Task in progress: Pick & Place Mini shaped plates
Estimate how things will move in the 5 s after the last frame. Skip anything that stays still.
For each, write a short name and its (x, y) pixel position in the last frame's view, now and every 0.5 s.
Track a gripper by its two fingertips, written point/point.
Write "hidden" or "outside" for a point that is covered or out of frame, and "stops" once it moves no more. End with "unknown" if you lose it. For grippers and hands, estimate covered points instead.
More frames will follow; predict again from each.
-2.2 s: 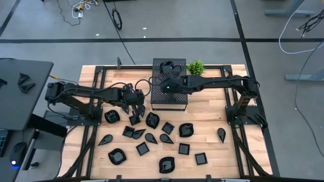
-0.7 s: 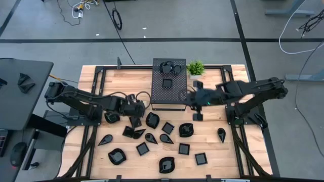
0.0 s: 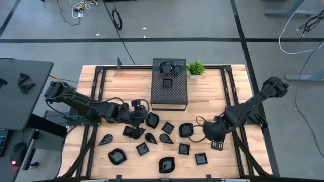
robot's right gripper: (214, 140)/(215, 138) (230, 145)/(228, 139) (226, 141)/(223, 137) (225, 139)/(223, 136) (225, 137)/(224, 137) (212, 133)/(212, 133) (182, 93)/(182, 93) (178, 73)/(178, 73) (180, 72)/(180, 72) (180, 73)/(179, 70) (180, 71)/(180, 69)

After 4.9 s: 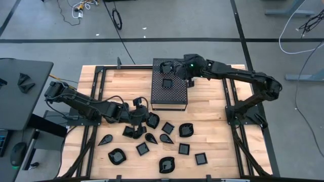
robot's left gripper: (152, 115)/(152, 115) (152, 115)/(152, 115) (152, 117)/(152, 118) (151, 127)/(151, 128) (153, 133)/(152, 137) (151, 129)/(149, 132) (152, 128)/(151, 131) (154, 122)/(152, 127) (154, 120)/(153, 126) (151, 129)/(149, 134) (130, 133)/(129, 139)
robot's right gripper: (180, 72)/(180, 69) (182, 72)/(182, 71) (178, 106)/(178, 106) (182, 115)/(182, 115) stops

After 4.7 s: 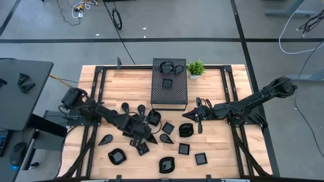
robot's left gripper: (145, 131)/(143, 136) (121, 134)/(120, 140) (123, 131)/(124, 137) (121, 134)/(121, 135) (125, 130)/(125, 130) (162, 84)/(162, 84) (166, 84)/(166, 84) (167, 86)/(167, 87) (167, 86)/(167, 87) (168, 84)/(168, 85) (168, 84)/(168, 88)

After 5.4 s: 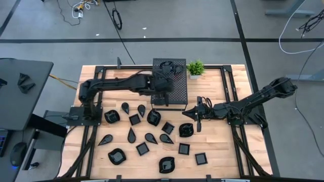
robot's left gripper: (164, 83)/(164, 89) (167, 85)/(167, 85) (166, 82)/(166, 82) (156, 80)/(156, 80) (161, 84)/(161, 84) (159, 88)/(159, 88) (148, 99)/(149, 99) (153, 114)/(153, 115) (154, 116)/(154, 116) (155, 113)/(155, 114) (156, 113)/(156, 114)
robot's right gripper: (182, 113)/(182, 113) (182, 113)/(182, 113) (182, 113)/(182, 113) (182, 113)/(182, 113) (182, 113)/(182, 113) (182, 113)/(182, 113) (184, 123)/(184, 122) (184, 129)/(184, 127) (188, 134)/(187, 129) (191, 137)/(189, 133) (188, 136)/(188, 135)

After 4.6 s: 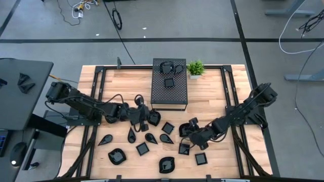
black leaf-shaped plate: (186, 130) (185, 130) (177, 101) (171, 77) (169, 72) (168, 67) stops
robot's right gripper: (190, 137)/(189, 133) (188, 136)/(188, 136) (185, 130)/(185, 130) (169, 79)/(169, 79) (168, 73)/(168, 72) (169, 73)/(169, 71) (171, 71)/(170, 68) (172, 80)/(172, 78) (181, 121)/(181, 120) (178, 131)/(175, 126) (173, 139)/(170, 138)

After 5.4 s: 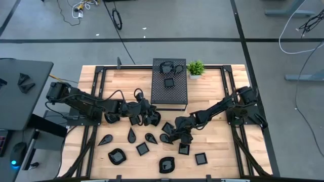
black teardrop plate: (166, 139) (165, 137) (163, 135) (172, 110) (181, 78) (179, 72) (178, 69) stops
robot's right gripper: (172, 141)/(169, 140) (171, 141)/(170, 141) (167, 140)/(167, 140) (174, 113)/(174, 113) (180, 77)/(180, 77) (177, 75)/(177, 75) (177, 74)/(177, 73) (180, 70)/(180, 69) (184, 67)/(184, 67) (183, 68)/(183, 68) (180, 75)/(180, 74)

